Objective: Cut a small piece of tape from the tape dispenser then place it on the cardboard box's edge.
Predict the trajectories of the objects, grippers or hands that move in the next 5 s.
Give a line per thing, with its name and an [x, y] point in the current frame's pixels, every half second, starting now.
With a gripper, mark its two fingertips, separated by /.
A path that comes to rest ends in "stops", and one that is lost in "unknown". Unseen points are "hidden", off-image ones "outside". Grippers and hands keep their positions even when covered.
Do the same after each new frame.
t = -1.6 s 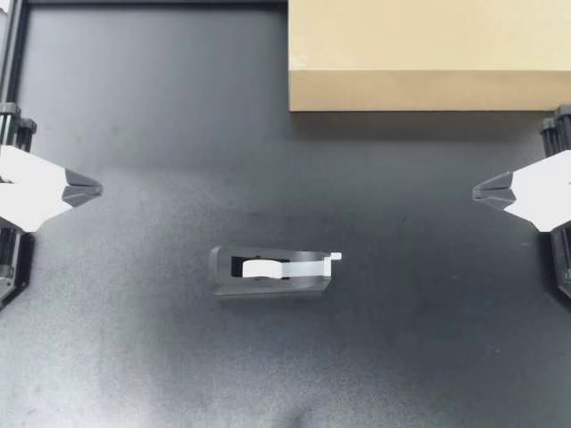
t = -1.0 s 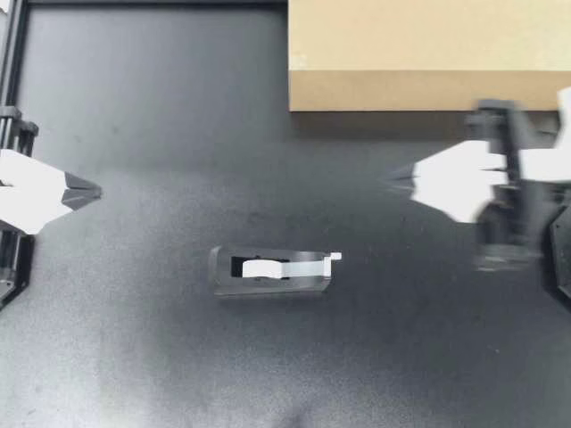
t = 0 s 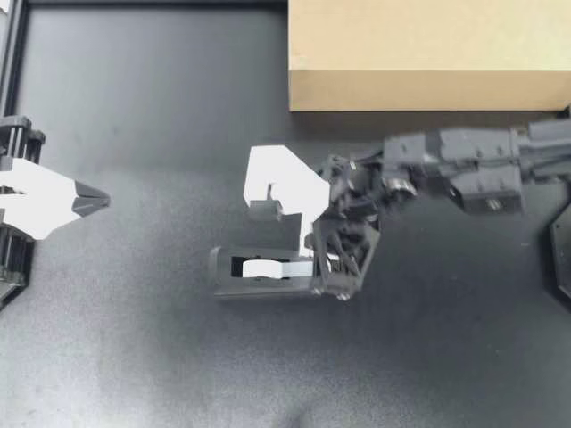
small piece of translucent tape: [305, 268] [305, 268] [305, 268] [305, 268] [305, 268] [305, 268] [317, 267] [341, 268] [349, 268] [347, 256] [340, 235]
robot's left gripper: [110, 195]/[110, 195] [111, 197]/[111, 197] [113, 200]/[113, 200] [114, 201]/[114, 201] [114, 201]/[114, 201] [114, 201]/[114, 201] [114, 201]/[114, 201] [115, 202]/[115, 202] [115, 203]/[115, 203] [119, 206]/[119, 206] [145, 210]/[145, 212]
robot's right gripper: [307, 248]/[307, 248] [307, 245]/[308, 237] [304, 256]/[307, 236] [308, 266]/[311, 246] [310, 276]/[313, 259] [309, 265]/[309, 264] [316, 264]/[317, 264] [339, 266]/[339, 265] [350, 265]/[350, 264] [352, 263]/[352, 262] [343, 231]/[343, 231]

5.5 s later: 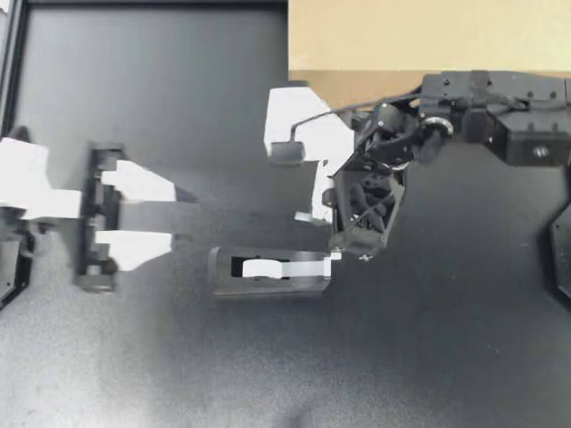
small piece of translucent tape: [315, 220] [290, 216] [284, 215] [280, 215] [280, 214] [281, 213] [280, 167] [285, 85] [297, 59] stops
robot's left gripper: [195, 192]/[192, 236] [251, 197]/[250, 240] [266, 194]/[266, 236] [269, 207]/[269, 217] [269, 207]/[269, 209] [269, 206]/[269, 208] [270, 176]/[271, 178] [275, 70]/[275, 70] [297, 57]/[297, 57] [289, 58]/[290, 58] [286, 59]/[287, 59]
robot's right gripper: [321, 213]/[321, 212] [293, 210]/[293, 209] [283, 209]/[283, 208] [284, 210]/[284, 209] [284, 211]/[284, 209] [283, 223]/[284, 190] [304, 170]/[309, 137] [336, 97]/[346, 68] [339, 57]/[340, 54] [319, 56]/[319, 55] [307, 63]/[308, 62]

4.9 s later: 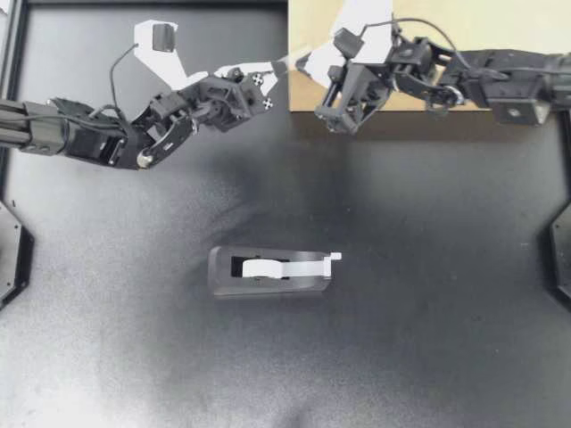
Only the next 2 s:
robot's left gripper: [287, 59]/[287, 59] [286, 58]/[287, 58] [279, 59]/[293, 59] [267, 80]/[287, 85] [254, 117]/[270, 147]
robot's right gripper: [308, 63]/[309, 61] [303, 53]/[304, 52] [298, 50]/[299, 49] [294, 31]/[295, 29] [292, 118]/[292, 116]

